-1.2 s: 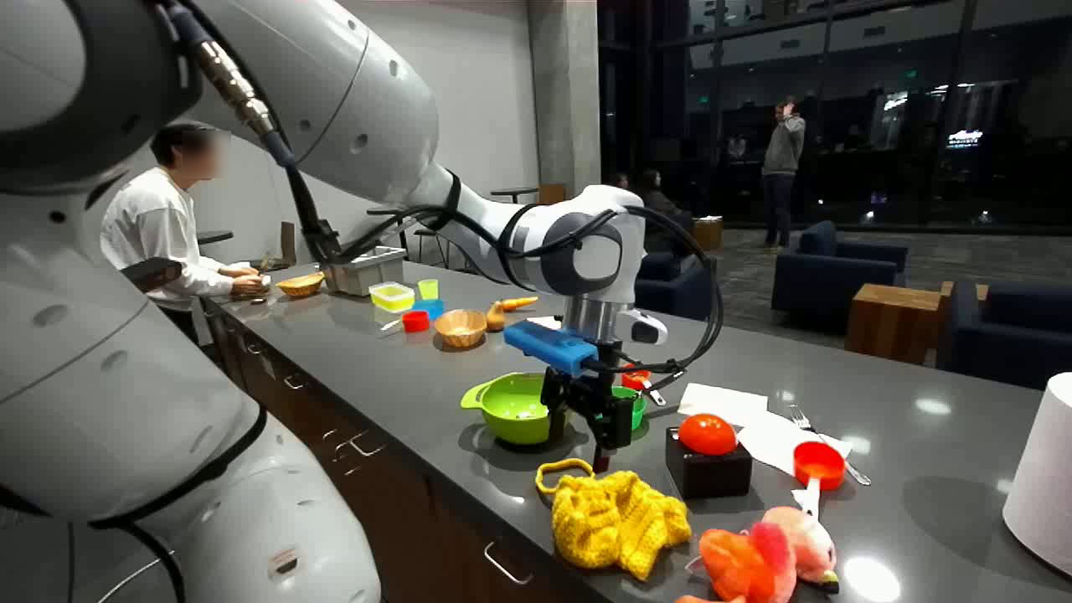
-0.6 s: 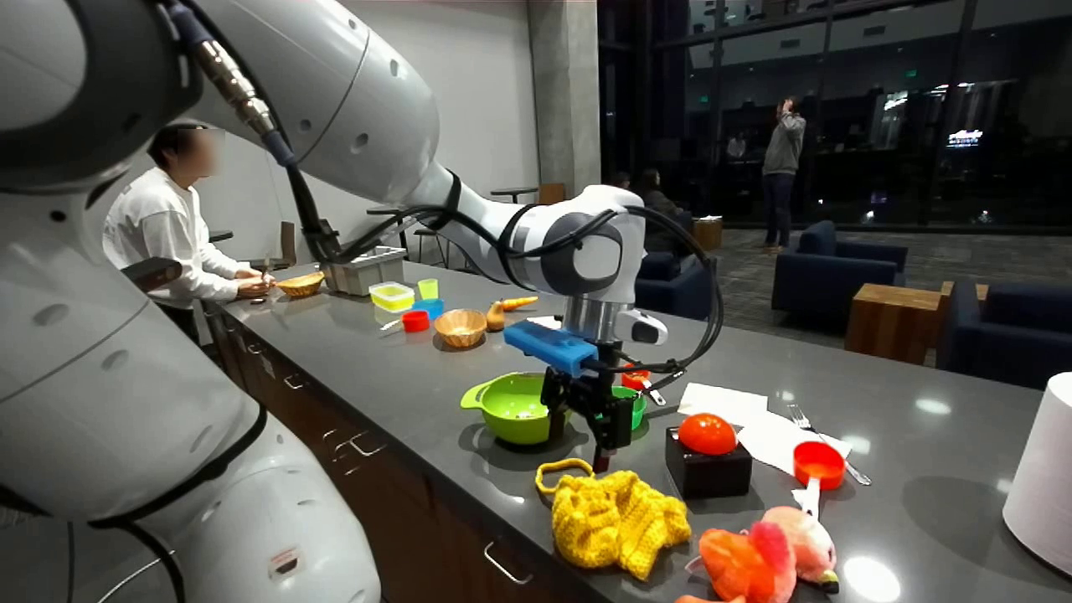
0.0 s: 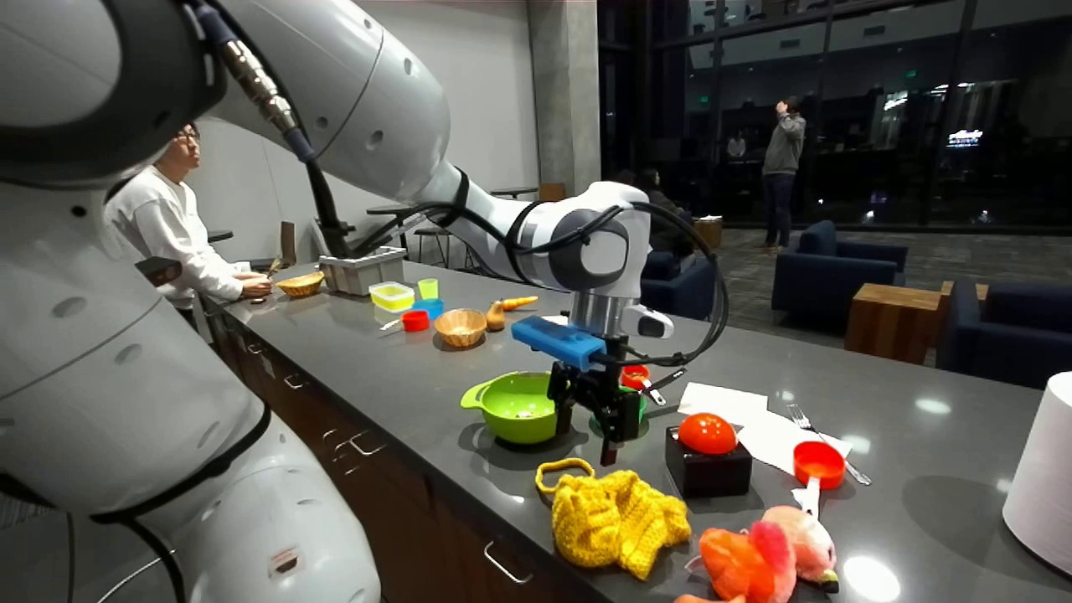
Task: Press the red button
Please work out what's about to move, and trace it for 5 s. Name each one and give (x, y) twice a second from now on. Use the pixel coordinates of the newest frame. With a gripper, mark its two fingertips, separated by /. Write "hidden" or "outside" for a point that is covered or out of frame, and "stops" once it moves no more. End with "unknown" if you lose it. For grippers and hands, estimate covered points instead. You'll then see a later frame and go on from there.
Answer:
gripper: (607, 464)/(564, 436) (652, 421)/(608, 398) (699, 366)/(652, 349) (702, 367)/(654, 350) (706, 386)/(658, 368) (716, 396)/(669, 379) (702, 396)/(684, 389) (695, 396)/(694, 396) (694, 404)/(693, 403) (695, 412)/(694, 411) (695, 421)/(694, 420)

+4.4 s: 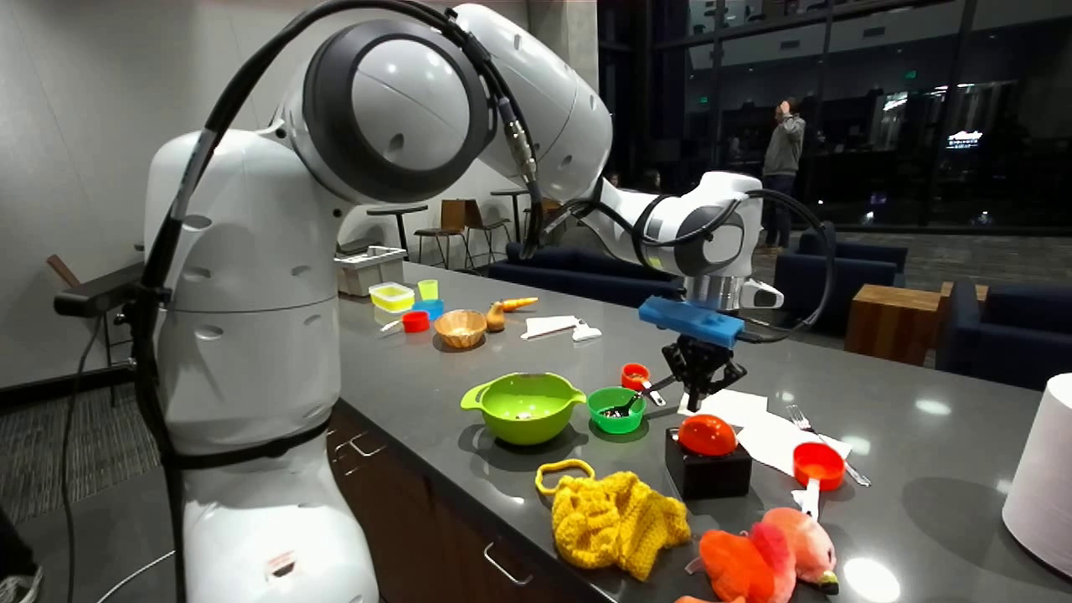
gripper: (694, 409)/(694, 409) (696, 420)/(695, 419) (694, 422)/(693, 422) (694, 422)/(693, 422) (693, 423)/(693, 422) (693, 421)/(693, 421) (693, 418)/(693, 418) (699, 413)/(698, 413) (704, 395)/(703, 395) (696, 362)/(684, 358) (691, 358)/(655, 348)

